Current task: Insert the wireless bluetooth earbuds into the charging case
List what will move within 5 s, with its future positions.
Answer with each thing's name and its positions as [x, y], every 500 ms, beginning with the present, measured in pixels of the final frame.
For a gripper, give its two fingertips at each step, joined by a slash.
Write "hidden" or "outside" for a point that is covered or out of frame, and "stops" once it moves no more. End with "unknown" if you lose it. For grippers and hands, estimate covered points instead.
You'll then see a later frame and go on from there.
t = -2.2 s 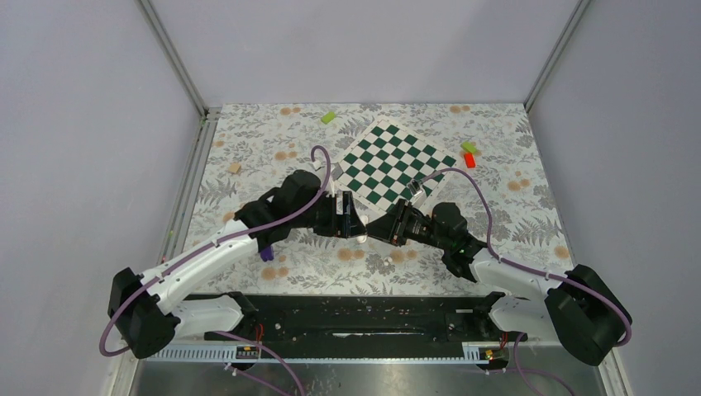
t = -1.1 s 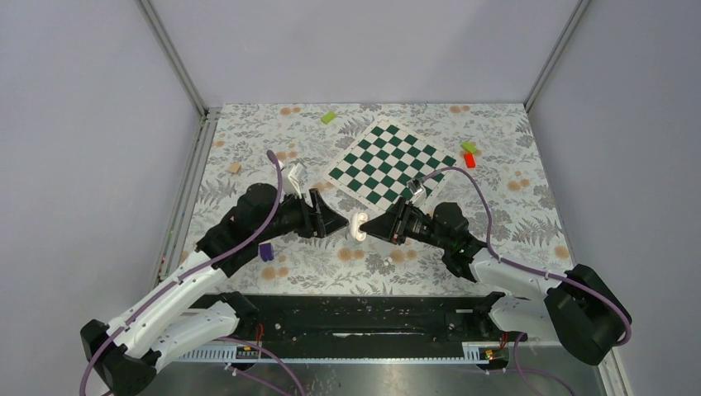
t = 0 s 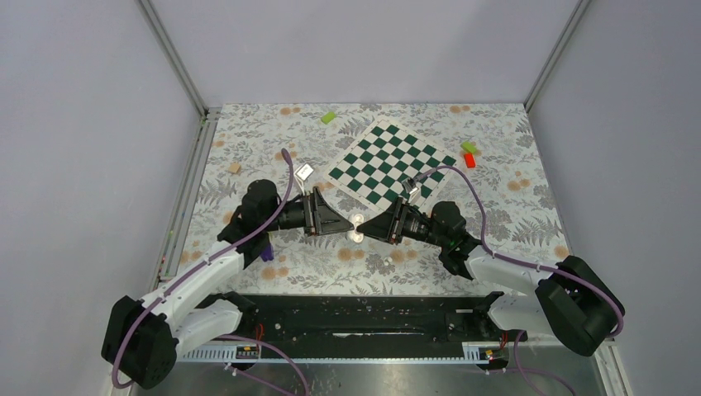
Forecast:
robot's right gripper: [357, 227]/[359, 229] [357, 227]/[359, 229] [357, 226]/[359, 227] [357, 226]/[359, 227] [357, 225]/[359, 227] [357, 226]/[359, 227] [357, 226]/[359, 228] [356, 225]/[361, 230] [363, 223]/[373, 228] [392, 234]/[408, 235] [397, 265]/[411, 265]

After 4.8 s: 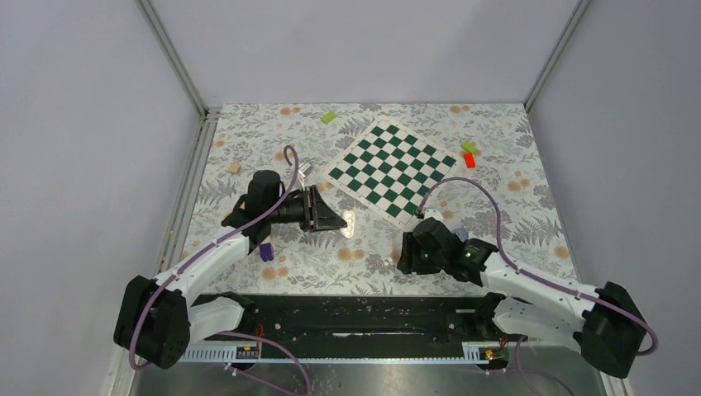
white charging case: [347, 223] [347, 224] [347, 224] [347, 224] [347, 224] [348, 227] [349, 232] [349, 237] [351, 236] stops
white earbud: [389, 260] [389, 260] [389, 260] [388, 261] [387, 263] [385, 254] [383, 240] [378, 228] [366, 233] [357, 236] [354, 237]
robot's right gripper: [398, 265]/[414, 265] [387, 259]/[399, 258] [387, 257]/[392, 257] [386, 257]/[390, 256] [386, 259]/[393, 258] [388, 259]/[391, 258] [391, 248]/[393, 247] [382, 224]/[384, 223] [359, 234]/[361, 232] stops

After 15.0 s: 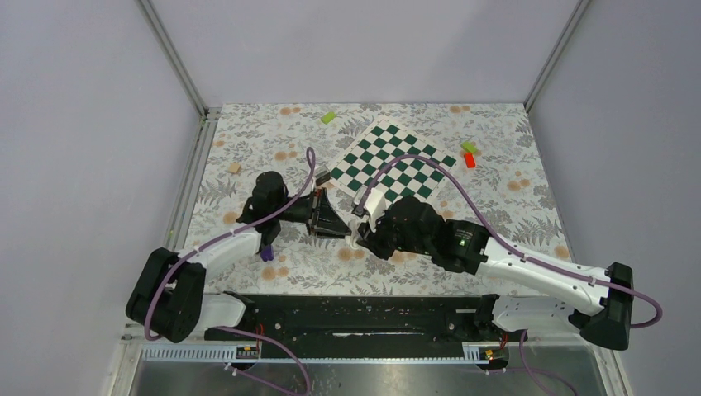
robot's right gripper: [358, 242]/[361, 237] [359, 240]/[362, 234] [360, 241]/[362, 237] [363, 243]/[365, 239] [362, 244]/[364, 240] [361, 244]/[363, 241] [360, 245]/[361, 242] [358, 245]/[361, 240] [364, 249]/[369, 239] [366, 257]/[379, 232] [397, 236]/[424, 218]

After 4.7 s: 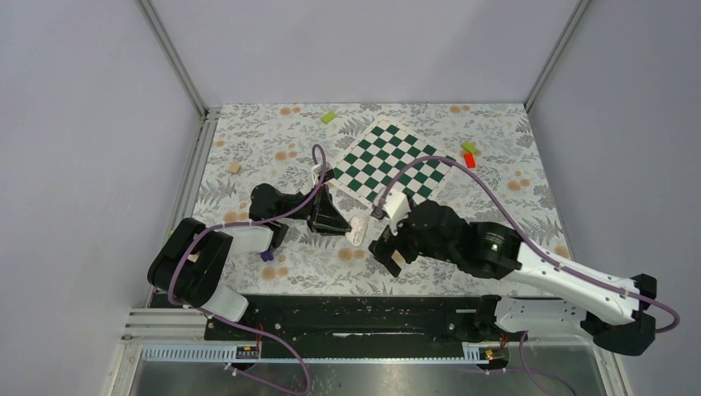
white charging case: [357, 230] [338, 229] [322, 228] [314, 226] [306, 224] [302, 224] [303, 225] [308, 234] [313, 240] stops
white earbud: [355, 235] [337, 235] [322, 234] [315, 232] [308, 230] [304, 229] [305, 231] [309, 239] [313, 246] stops
robot's left gripper: [353, 231]/[352, 228] [347, 218]/[348, 216] [315, 229]/[317, 226] [301, 223]/[303, 220] [297, 224]/[299, 221] [298, 225]/[300, 221] [300, 226]/[302, 223] [309, 241]/[312, 238] stops
robot's right gripper: [374, 254]/[394, 224] [398, 234]/[423, 228] [352, 235]/[369, 234] [322, 216]/[339, 215] [334, 221]/[345, 219] [364, 239]/[372, 237] [383, 251]/[396, 249] [350, 234]/[362, 234] [342, 231]/[355, 230] [340, 229]/[353, 228] [346, 226]/[360, 226]

